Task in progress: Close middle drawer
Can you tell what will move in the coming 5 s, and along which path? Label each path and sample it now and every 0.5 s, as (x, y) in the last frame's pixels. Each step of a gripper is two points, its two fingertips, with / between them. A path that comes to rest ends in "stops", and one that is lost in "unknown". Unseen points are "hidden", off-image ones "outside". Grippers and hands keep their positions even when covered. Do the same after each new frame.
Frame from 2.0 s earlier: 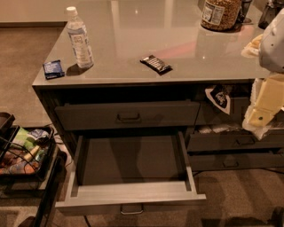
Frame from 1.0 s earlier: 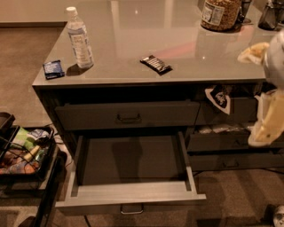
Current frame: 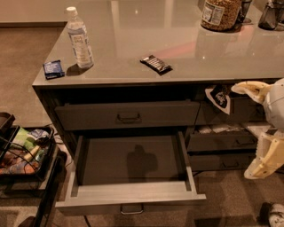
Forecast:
robot gripper: (232, 89)/(246, 176) (222, 112)/(230, 194) (212, 135)/(213, 213) (207, 139)/(210, 215) (198, 157)/(204, 222) (193, 173)/(202, 225) (192, 181)/(201, 225) (186, 199)/(195, 225) (186, 199)/(195, 225) (187, 197)/(196, 225) (182, 203)/(189, 225)

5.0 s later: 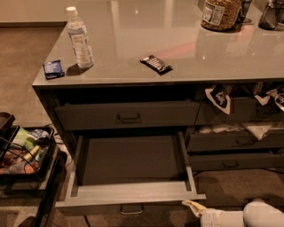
gray drawer with metal handle: (131, 173) (131, 173) (131, 173) (131, 173) (131, 173) (131, 172) (131, 171) (131, 163) (131, 159) (131, 158) (130, 156)
robot gripper: (182, 203)/(189, 225) (180, 214)/(182, 225) (180, 223)/(180, 225) (175, 215)/(175, 218) (170, 207)/(170, 210) (166, 205)/(166, 209) (164, 205)/(163, 208) (162, 194)/(162, 197) (161, 190)/(161, 193) (161, 186)/(161, 189) (162, 178)/(162, 181)

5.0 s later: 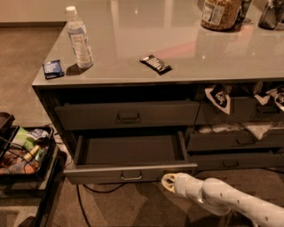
gray drawer with metal handle: (130, 156) (130, 150) (130, 145) (130, 141) stops
robot gripper: (162, 178)/(162, 181) (162, 168)/(161, 171) (161, 159)/(160, 161) (160, 149)/(159, 152) (159, 146)/(158, 149) (159, 147)/(158, 150) (161, 153)/(160, 156) (163, 163)/(162, 165) (163, 171)/(162, 173) (163, 177)/(162, 179) (163, 176)/(162, 179)

